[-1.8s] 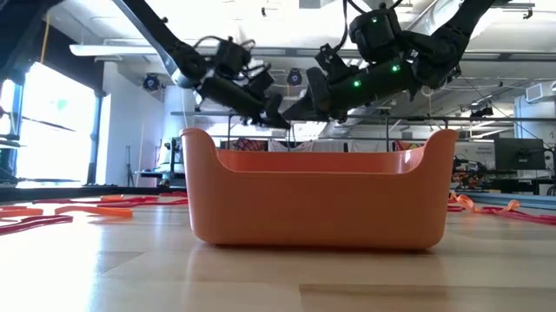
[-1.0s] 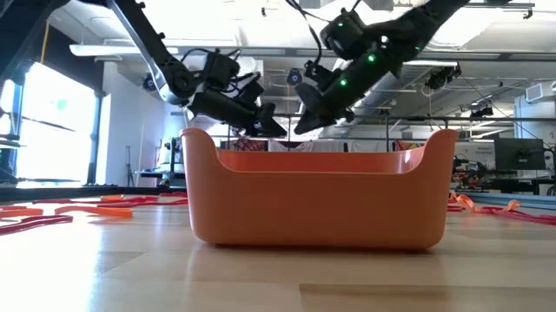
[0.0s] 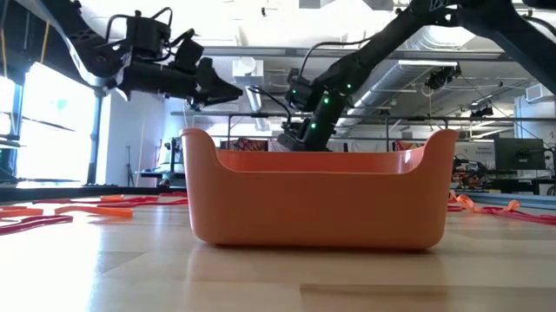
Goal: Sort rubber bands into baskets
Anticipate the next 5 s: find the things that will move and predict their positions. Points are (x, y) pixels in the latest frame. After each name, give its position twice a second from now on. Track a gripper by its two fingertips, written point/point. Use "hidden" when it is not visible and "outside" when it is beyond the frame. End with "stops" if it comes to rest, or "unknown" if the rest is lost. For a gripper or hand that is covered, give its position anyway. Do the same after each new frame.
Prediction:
robot's left gripper: (240, 96)/(244, 93) (241, 98)/(244, 95) (245, 95)/(248, 92) (253, 92)/(254, 90) (194, 105)/(187, 98) outside outside outside outside (88, 107)/(88, 107) (227, 83)/(227, 83)
robot's right gripper: (295, 181)/(296, 182) (303, 184)/(304, 184) (296, 180)/(296, 180) (287, 166)/(287, 166) (284, 152)/(284, 152) (285, 136)/(285, 136) (286, 137)/(286, 137) (286, 137)/(286, 137) (287, 137)/(287, 137) (291, 137)/(291, 137) (298, 142)/(298, 142)

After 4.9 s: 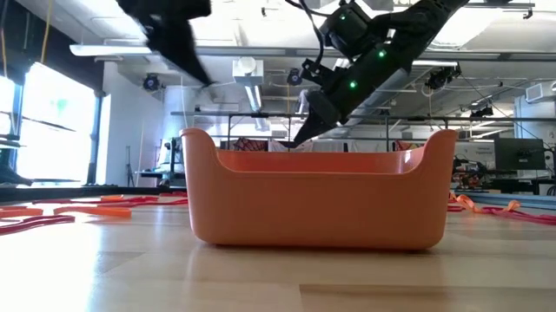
thin beige rubber band: (208, 96) (253, 119) (292, 143) (297, 155) (303, 148) hidden hidden hidden hidden hidden hidden
robot's left gripper: (212, 85)/(212, 85) (267, 96)/(267, 96) (294, 133)/(294, 133) (295, 147)/(296, 147) (281, 135)/(283, 135) (254, 107)/(254, 106) (235, 97)/(234, 95) (237, 94)/(236, 92) (237, 95)/(236, 92) (233, 115)/(234, 114) (254, 157)/(254, 157)
robot's right gripper: (297, 141)/(297, 141) (304, 144)/(304, 144) (304, 143)/(304, 143) (304, 143)/(304, 143) (306, 139)/(306, 139) (300, 159)/(300, 159) (298, 182)/(298, 182) (293, 184)/(293, 184) (289, 175)/(289, 175) (294, 178)/(294, 178) (293, 142)/(293, 142)

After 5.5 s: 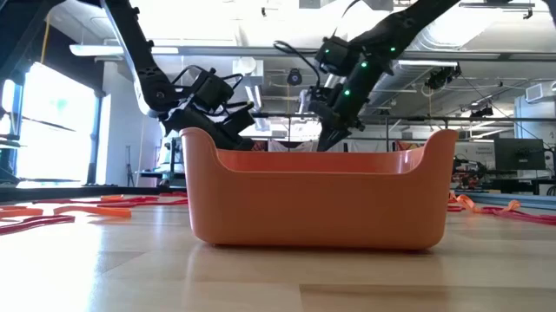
robot's left gripper: (265, 174)/(266, 175) (256, 161)/(257, 161) (222, 163)/(222, 163) (234, 175)/(234, 175) (224, 157)/(224, 157) (211, 148)/(211, 148) (225, 174)/(226, 176) (225, 189)/(226, 192) (223, 192)/(223, 193) (225, 188)/(225, 188) (229, 188)/(230, 190)
robot's right gripper: (318, 152)/(318, 152) (328, 165)/(328, 165) (312, 162)/(312, 162) (319, 168)/(319, 168) (322, 134)/(322, 134) (308, 129)/(308, 129) stops

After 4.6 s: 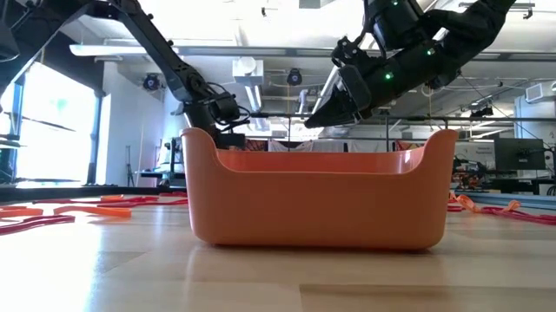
robot's left gripper: (226, 187)/(226, 187) (228, 188)/(229, 190) (224, 198)/(225, 199) (226, 189)/(226, 189) (249, 153)/(249, 153) (282, 125)/(282, 125) (293, 128)/(293, 128) (290, 163)/(290, 163) (298, 162)/(299, 161) (314, 129)/(315, 128) (273, 94)/(273, 93)
robot's right gripper: (307, 125)/(307, 125) (307, 125)/(307, 125) (307, 125)/(307, 125) (307, 126)/(307, 126) (308, 129)/(308, 129) (311, 131)/(311, 131) (313, 133)/(313, 133) (316, 135)/(316, 135) (317, 137)/(317, 137) (318, 123)/(318, 123) (382, 137)/(382, 137)

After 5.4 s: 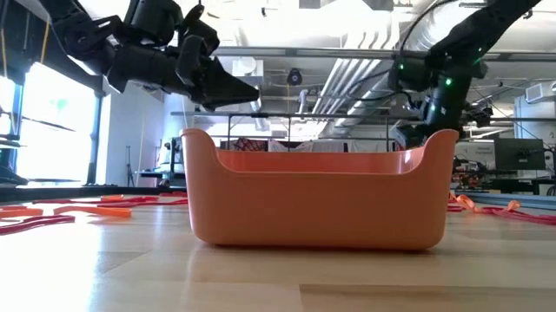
robot's left gripper: (260, 96)/(259, 95) (261, 92)/(261, 91) (260, 94)/(260, 92) (260, 95)/(260, 94) (260, 96)/(260, 94) (259, 100)/(259, 99) (258, 101)/(258, 100) (258, 102)/(258, 101) (257, 105)/(257, 104) (255, 111)/(255, 110) (255, 111)/(254, 110)
robot's right gripper: (428, 159)/(435, 157) (442, 175)/(458, 172) (445, 190)/(462, 187) (429, 189)/(446, 187) (415, 149)/(429, 147) (424, 172)/(437, 168) (431, 177)/(444, 172) (446, 202)/(461, 195) (430, 197)/(444, 194) (429, 187)/(443, 185) (445, 197)/(459, 197)

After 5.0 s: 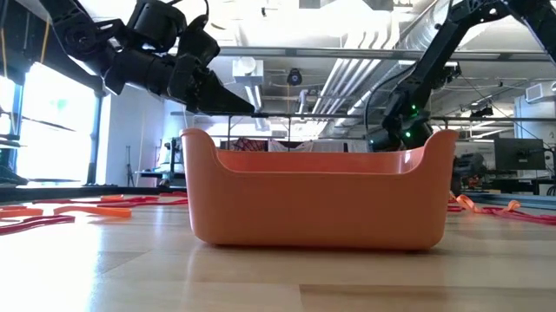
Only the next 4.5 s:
orange rubber band: (449, 198) hidden hidden hidden hidden (320, 133) (304, 142) hidden hidden hidden
robot's right gripper: (445, 197)/(459, 197) (447, 199)/(455, 199) (452, 201)/(452, 201) (441, 185)/(441, 185) (415, 156)/(415, 156) (342, 137)/(342, 137) (305, 123)/(305, 123) (293, 156)/(293, 156) (292, 171)/(292, 171) (286, 165)/(292, 167)

